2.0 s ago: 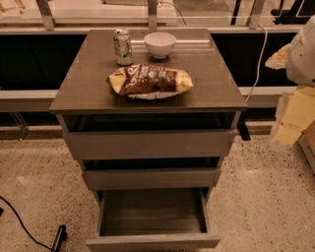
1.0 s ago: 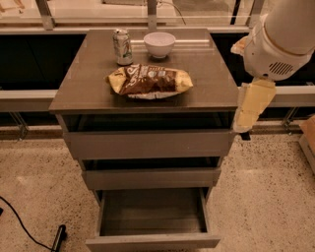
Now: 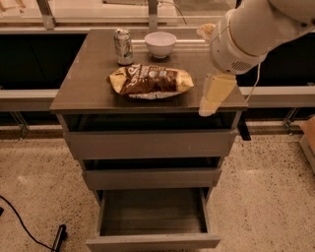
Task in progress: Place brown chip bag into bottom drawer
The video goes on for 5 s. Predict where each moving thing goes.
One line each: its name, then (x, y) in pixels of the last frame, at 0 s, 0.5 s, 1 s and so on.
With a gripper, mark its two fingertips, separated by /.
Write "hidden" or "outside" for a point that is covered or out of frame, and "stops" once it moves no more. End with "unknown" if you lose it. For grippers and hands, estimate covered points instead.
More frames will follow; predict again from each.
brown chip bag: (150, 82) (150, 82) (150, 82) (150, 82) (150, 82) (152, 77) (155, 73) (170, 79) (183, 105) (191, 129) (190, 149)
robot gripper: (204, 115)/(198, 31) (187, 110)/(178, 35) (170, 106)/(159, 39) (157, 102)/(146, 47) (155, 99)/(147, 64) (157, 91)/(152, 69) (160, 82)/(156, 67) (176, 84)/(171, 65) (192, 110)/(184, 90) (201, 135)/(193, 115) (199, 155)/(192, 136)

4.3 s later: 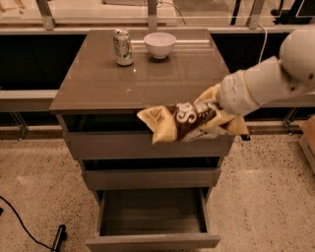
brown chip bag: (192, 122) (190, 143) (189, 163) (189, 182) (193, 198) (193, 201) (192, 205) (188, 207) (184, 208) (181, 208) (174, 220)
robot gripper: (202, 128)/(193, 107) (200, 148)/(193, 129) (198, 169)/(192, 151) (198, 188)/(193, 171) (202, 203)/(198, 188) (201, 206)/(198, 191) (199, 210)/(195, 195) (194, 211)/(191, 197) (190, 212)/(188, 199) (187, 213)/(185, 199) (183, 214)/(182, 196)

